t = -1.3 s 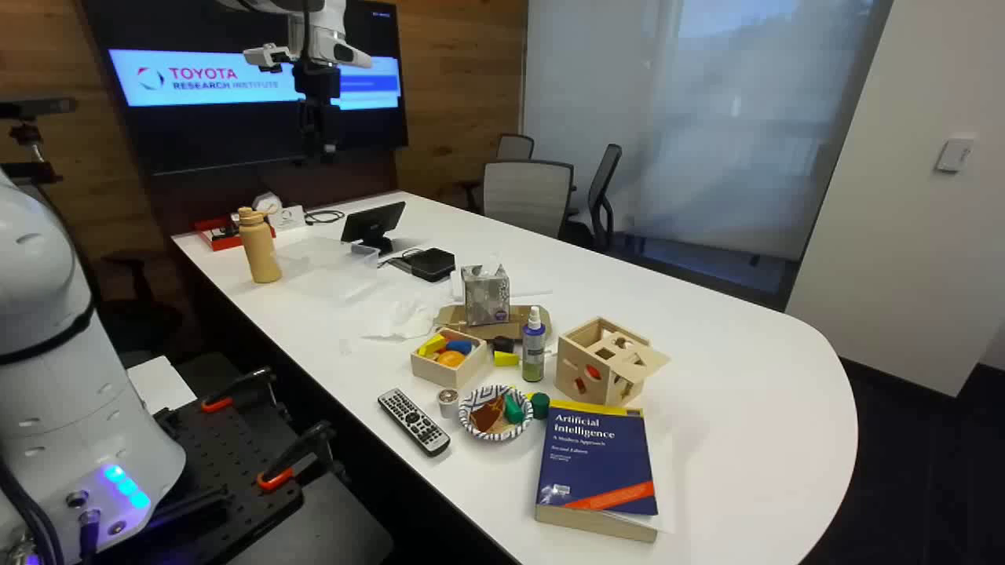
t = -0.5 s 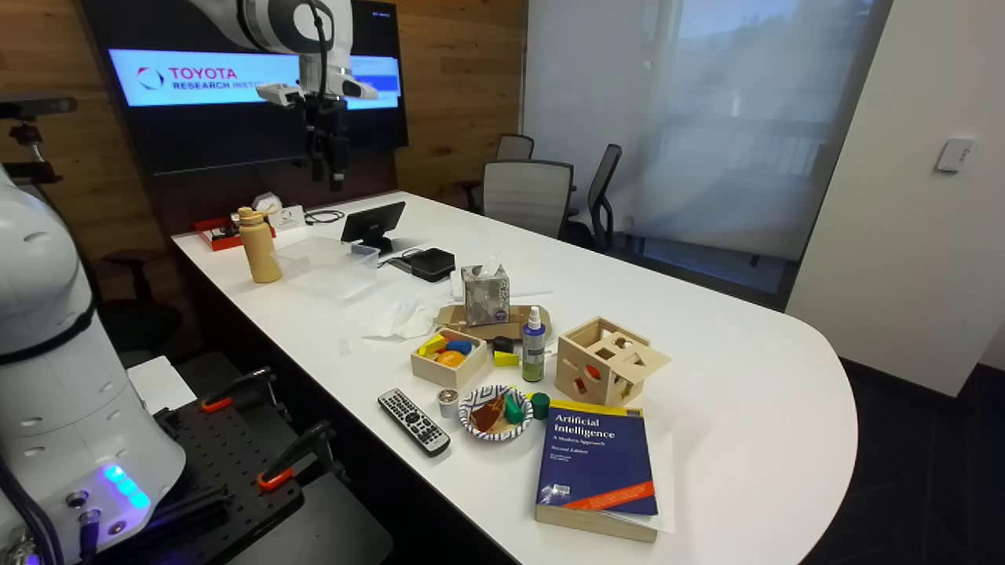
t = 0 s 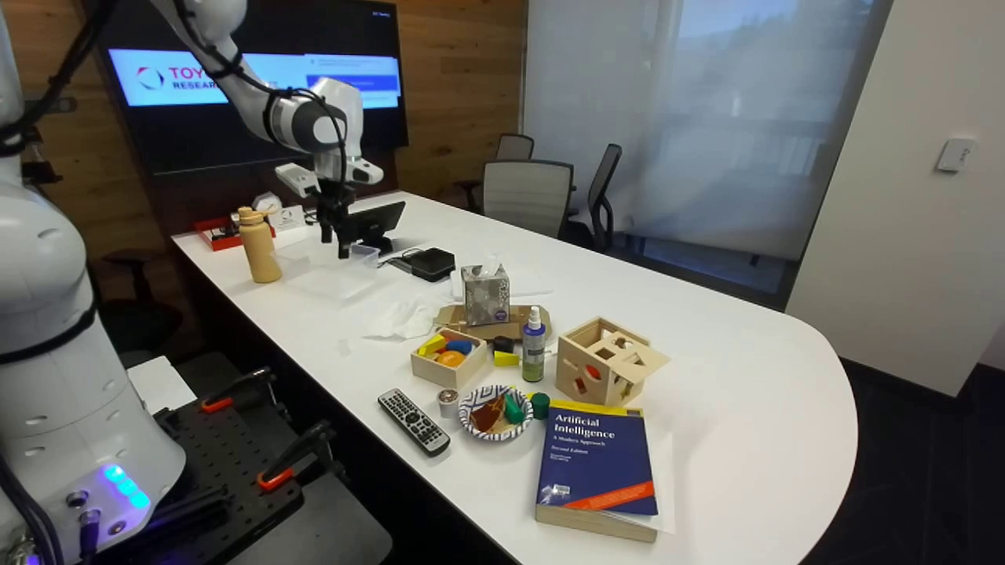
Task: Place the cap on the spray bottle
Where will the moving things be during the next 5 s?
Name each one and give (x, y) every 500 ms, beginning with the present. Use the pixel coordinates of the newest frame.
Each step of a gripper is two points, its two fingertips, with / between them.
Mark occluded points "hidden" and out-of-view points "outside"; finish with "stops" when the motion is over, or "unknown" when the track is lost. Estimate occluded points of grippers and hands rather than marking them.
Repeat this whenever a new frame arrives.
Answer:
small clear plastic cap: (342, 345) (342, 345) (342, 345) (342, 345) (342, 345) (341, 345) (340, 345) (348, 334) (367, 309) (387, 285) (413, 269)
gripper: (344, 256)/(327, 241) (347, 308)/(331, 290) (338, 332)/(323, 312) (339, 345)/(325, 326) (342, 349)/(328, 331) (345, 350)/(332, 333) (341, 349)/(335, 342) (340, 348)/(336, 343) (356, 331)/(352, 327) (382, 292)/(378, 287) (413, 262)/(410, 258)

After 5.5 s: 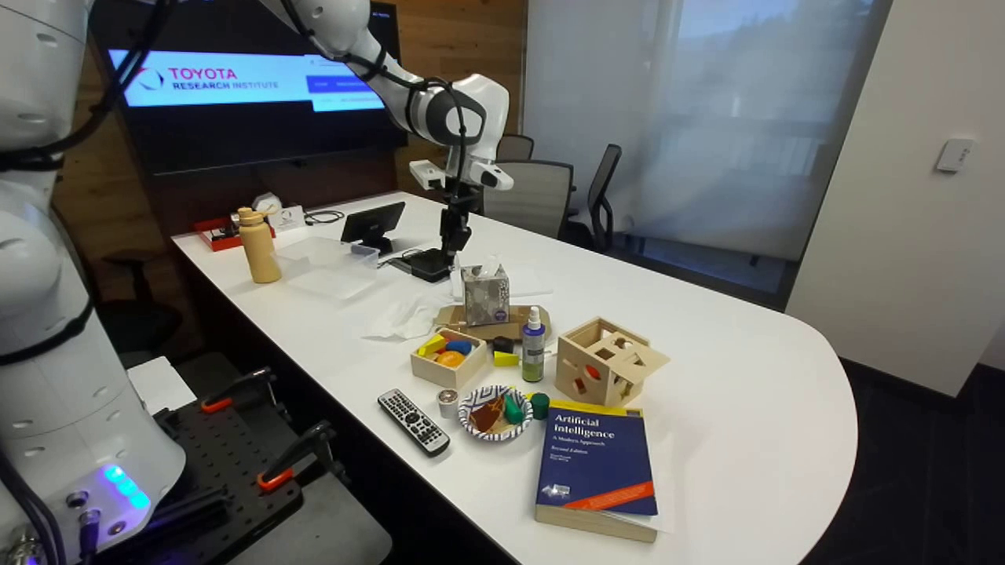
small clear plastic cap: (448, 261) (482, 271) (509, 283) (521, 293) (524, 298) (527, 303) (528, 304) (529, 305) (529, 306) (530, 312) (531, 315)
gripper: (448, 264)/(445, 260) (487, 271)/(484, 266) (514, 285)/(510, 279) (521, 293)/(517, 288) (523, 298)/(519, 293) (526, 303)/(523, 298) (526, 305)/(523, 299) (527, 306)/(523, 300) (527, 307)/(523, 302) (526, 313)/(522, 307) (527, 317)/(524, 311)

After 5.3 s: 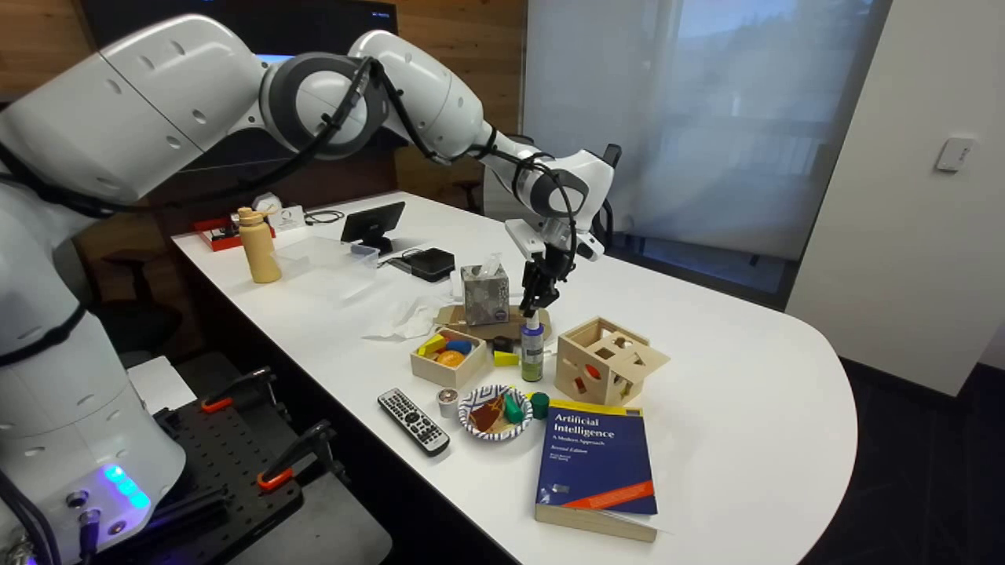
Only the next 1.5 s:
gripper: (528, 316)/(524, 310) (533, 315)/(522, 299) (531, 277)/(516, 257) (496, 241)/(481, 224)

